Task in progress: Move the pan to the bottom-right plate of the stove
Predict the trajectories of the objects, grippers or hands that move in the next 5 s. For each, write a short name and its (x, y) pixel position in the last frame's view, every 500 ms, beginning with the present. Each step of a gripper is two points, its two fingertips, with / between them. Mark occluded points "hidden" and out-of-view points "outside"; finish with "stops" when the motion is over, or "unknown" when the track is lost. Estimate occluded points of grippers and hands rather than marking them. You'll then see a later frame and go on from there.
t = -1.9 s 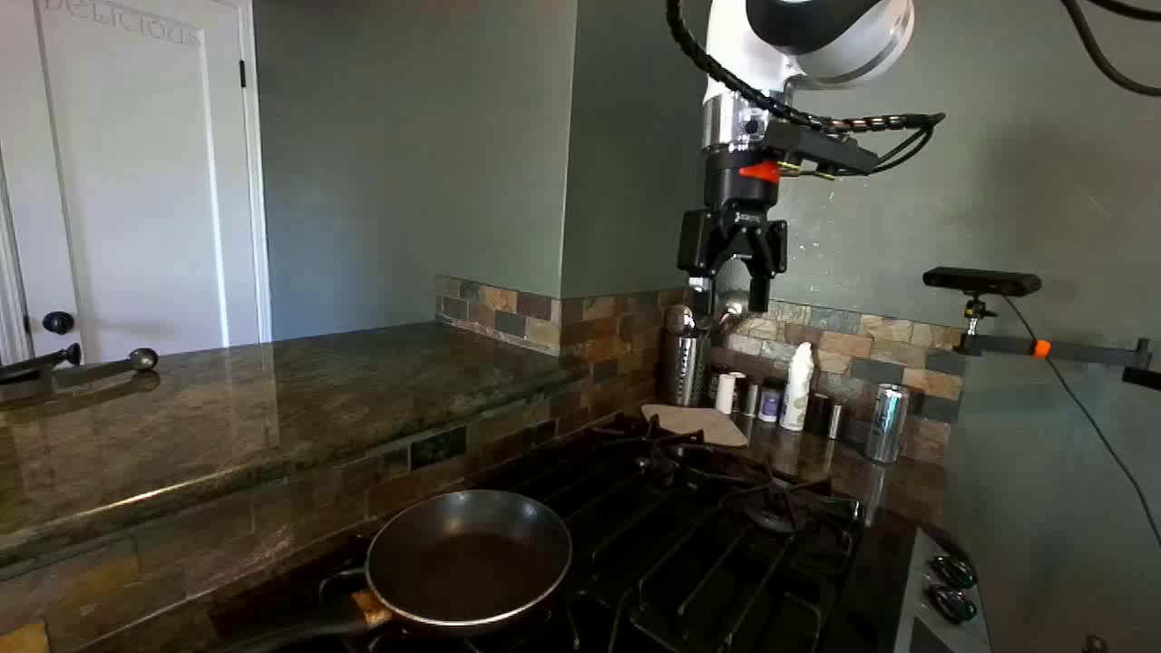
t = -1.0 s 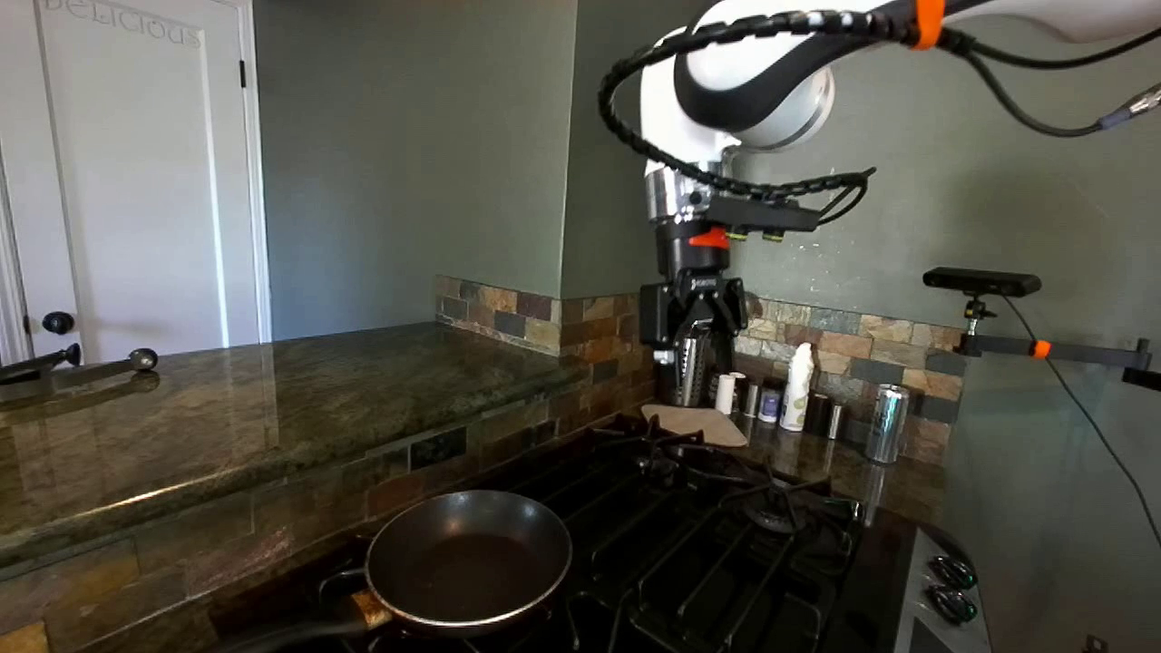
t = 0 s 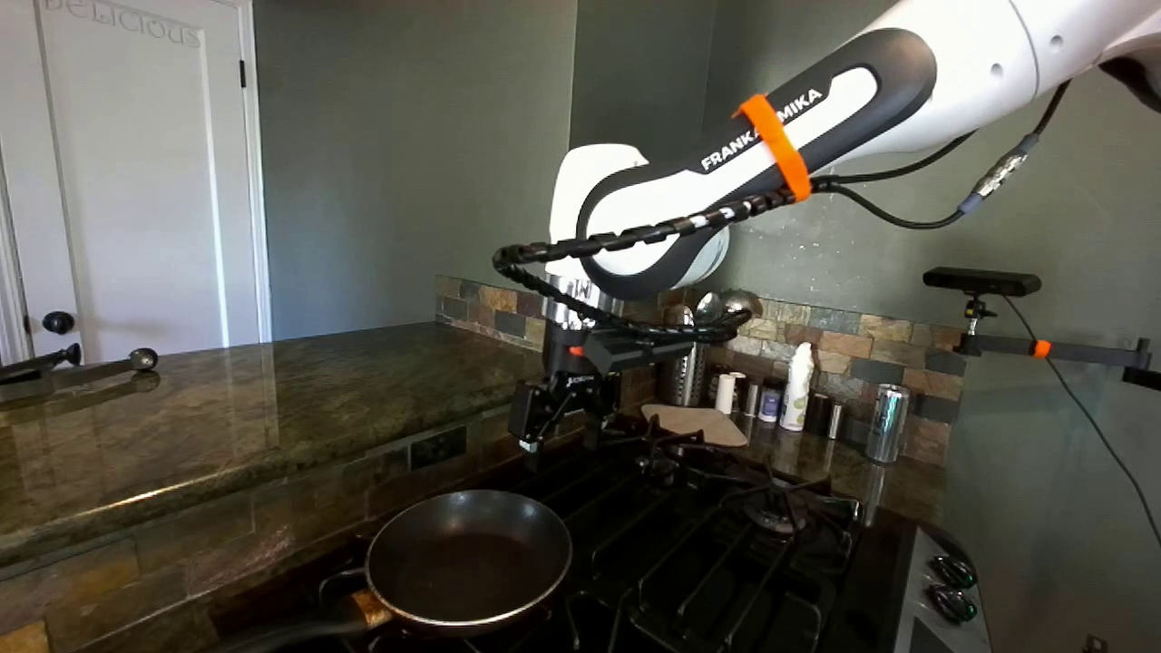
black frying pan: (446, 570) (446, 570) (446, 570) (446, 570) (472, 575) (482, 575) (502, 553) (513, 539) (520, 530) (535, 504) (548, 488)
gripper: (589, 448)/(536, 469) (571, 475)/(521, 503) (569, 484)/(525, 515) (564, 502)/(539, 522) (556, 511)/(552, 515) (558, 510)/(554, 513) (578, 495)/(574, 497) (596, 481)/(592, 483) (597, 480)/(593, 482) (612, 459)/(609, 461) (622, 455)/(619, 456)

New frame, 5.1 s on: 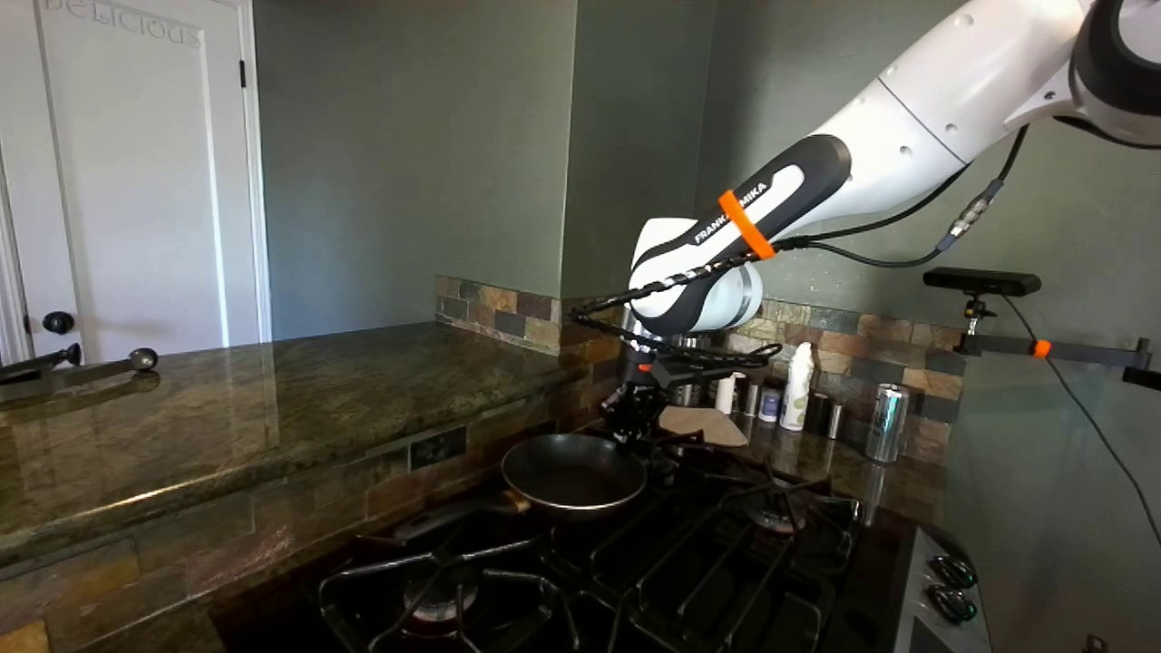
black frying pan: (551, 484) (568, 476) (583, 468) (598, 461) (613, 453) (619, 446) (620, 444) (631, 440) (635, 434) (641, 432) (645, 431)
gripper: (626, 454)/(623, 455) (641, 449)/(638, 450) (646, 448)/(643, 449) (665, 442)/(662, 443) (676, 437)/(673, 437) (680, 432)/(677, 433) (682, 431)/(679, 431) (692, 426)/(690, 427) (695, 421)/(692, 421) (700, 418)/(697, 419) (706, 421)/(698, 422)

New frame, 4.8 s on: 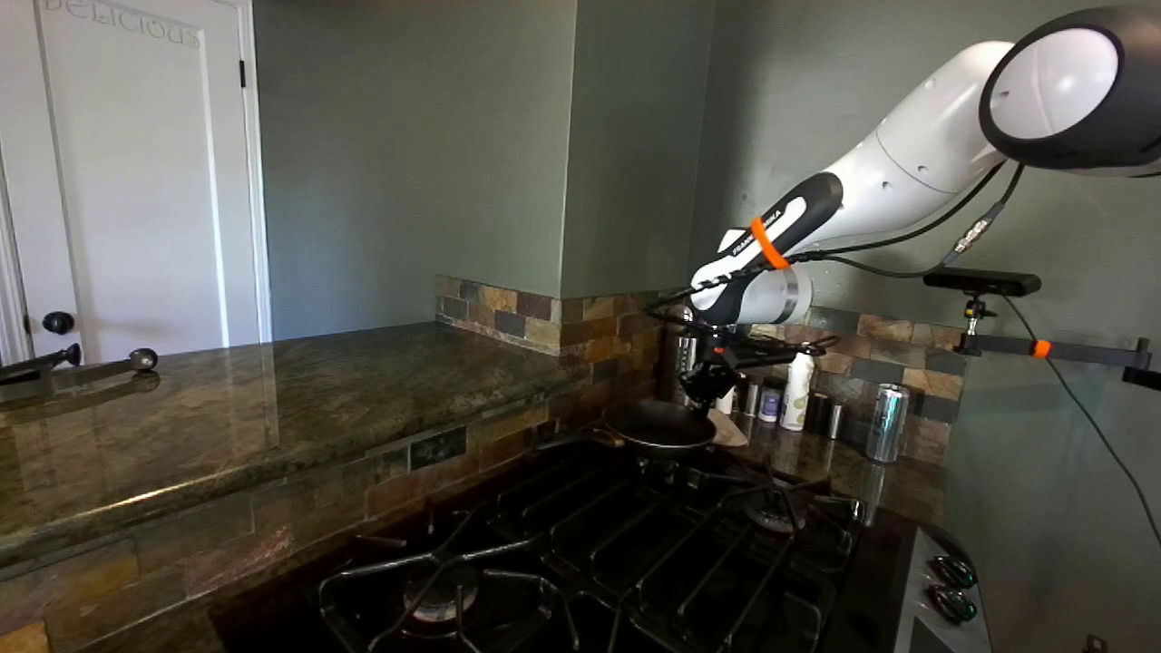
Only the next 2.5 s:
gripper: (702, 418)/(699, 419) (716, 427)/(697, 431) (729, 415)/(695, 422) (720, 395)/(685, 398) (718, 370)/(680, 370) (710, 352)/(672, 350)

